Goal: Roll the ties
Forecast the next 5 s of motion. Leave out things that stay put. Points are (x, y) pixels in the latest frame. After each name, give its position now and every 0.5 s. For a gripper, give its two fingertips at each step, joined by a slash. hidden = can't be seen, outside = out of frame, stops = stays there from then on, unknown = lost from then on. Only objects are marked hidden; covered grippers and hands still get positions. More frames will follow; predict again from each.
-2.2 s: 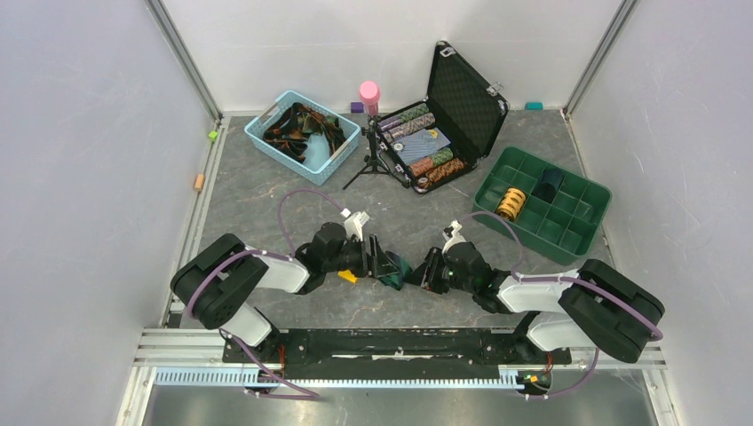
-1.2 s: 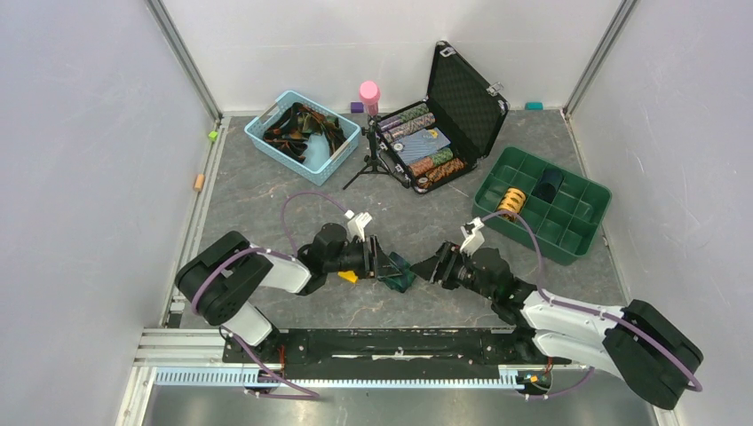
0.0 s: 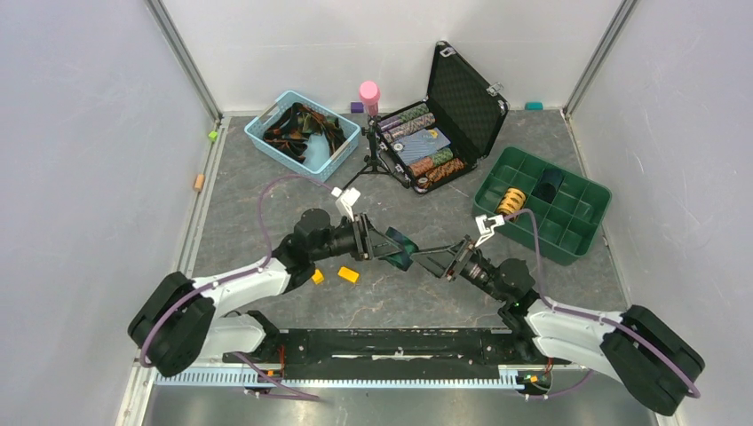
dark green rolled tie: (399, 248) (400, 228) (401, 215) (401, 206) stops
robot's left gripper: (394, 247)/(401, 247) (394, 225)/(401, 225) (395, 208)/(400, 208) stops
robot's right gripper: (411, 255)/(418, 251) (415, 248)/(422, 242) (416, 236)/(416, 222) (412, 230)/(411, 216) (412, 230)/(410, 216) (414, 226)/(408, 210) (411, 222)/(406, 209) (405, 214)/(402, 204) (402, 211)/(399, 205) stops

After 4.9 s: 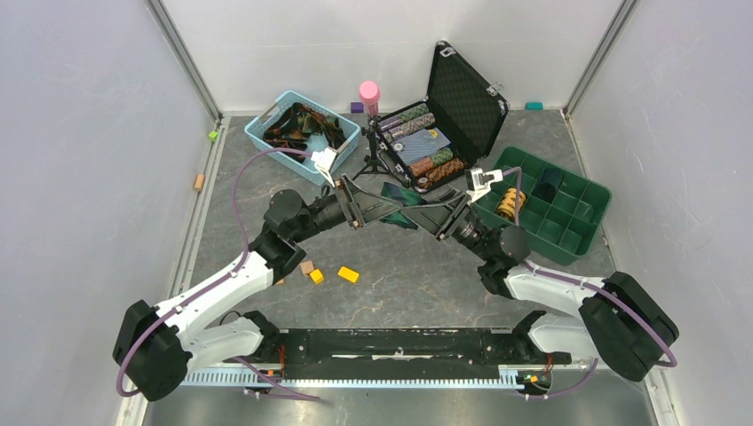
dark green rolled tie: (401, 206) (403, 211) (405, 215) (406, 222) (409, 233) (415, 245) (421, 255) (419, 263) (417, 271) stops
robot's left gripper: (399, 205)/(402, 204) (399, 209)/(404, 207) (391, 212)/(402, 207) (385, 209)/(399, 205) (376, 218)/(394, 215) (378, 248)/(393, 250) (375, 258)/(397, 271) (383, 262)/(399, 288) (395, 250)/(412, 277) (402, 251)/(419, 278) (409, 248)/(425, 277)
robot's right gripper: (401, 209)/(398, 206) (402, 210)/(400, 210) (404, 215)/(404, 217) (406, 217)/(406, 220) (410, 230)/(414, 234) (417, 243)/(424, 246) (418, 253)/(426, 255) (412, 261)/(419, 261) (413, 269)/(419, 268) stops

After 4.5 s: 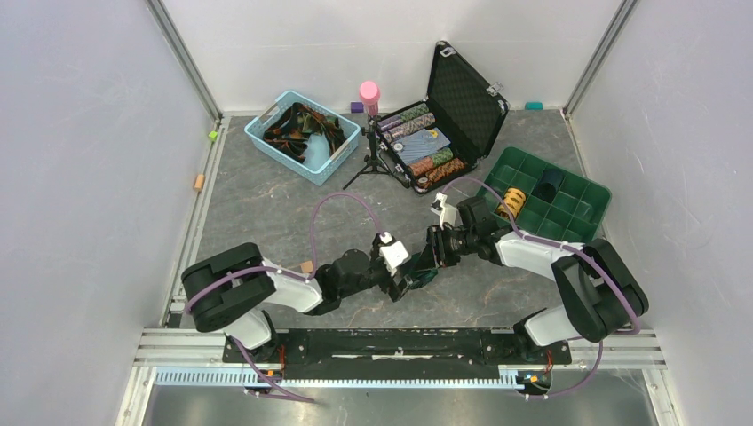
dark green rolled tie: (419, 272) (419, 272) (420, 272) (420, 272) (421, 272) (421, 271) (421, 271) (421, 271) (418, 271) (431, 259) (469, 226)
robot's left gripper: (403, 251)/(419, 278) (409, 248)/(425, 277) (414, 256)/(427, 284) (417, 261)/(430, 289) (417, 259)/(429, 284) (421, 264)/(428, 277) (421, 262)/(429, 277) (415, 255)/(430, 282) (397, 232)/(420, 258) (370, 223)/(397, 238) (370, 221)/(399, 235)
robot's right gripper: (415, 268)/(421, 267) (414, 269)/(420, 268) (414, 269)/(420, 268) (414, 270)/(420, 269) (413, 271)/(422, 270) (412, 271)/(422, 270) (412, 271)/(423, 270) (413, 272)/(422, 270) (414, 271)/(421, 270) (415, 260)/(423, 259) (452, 212)/(462, 213)

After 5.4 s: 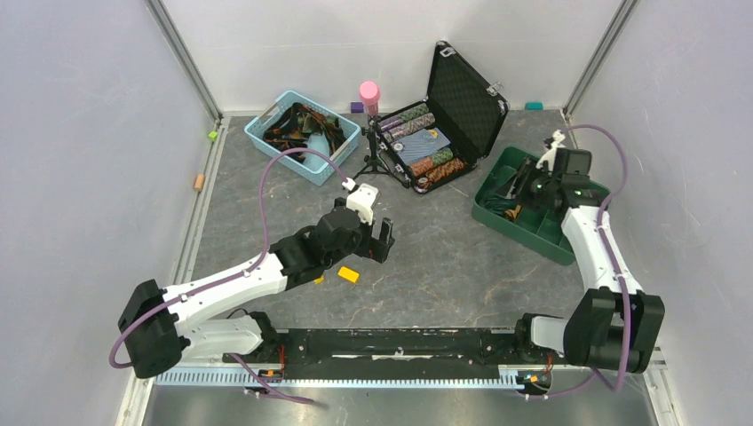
dark green rolled tie: (499, 201) (544, 222) (555, 228) stops
robot's right gripper: (498, 192)/(508, 197) (545, 207)/(555, 215) (555, 216)/(566, 224) (557, 216)/(568, 224) (555, 219)/(566, 226) (552, 222)/(563, 228) (551, 217)/(568, 226) (553, 213)/(572, 222) (559, 212)/(572, 219) (555, 222)/(562, 225) (556, 215)/(565, 219)

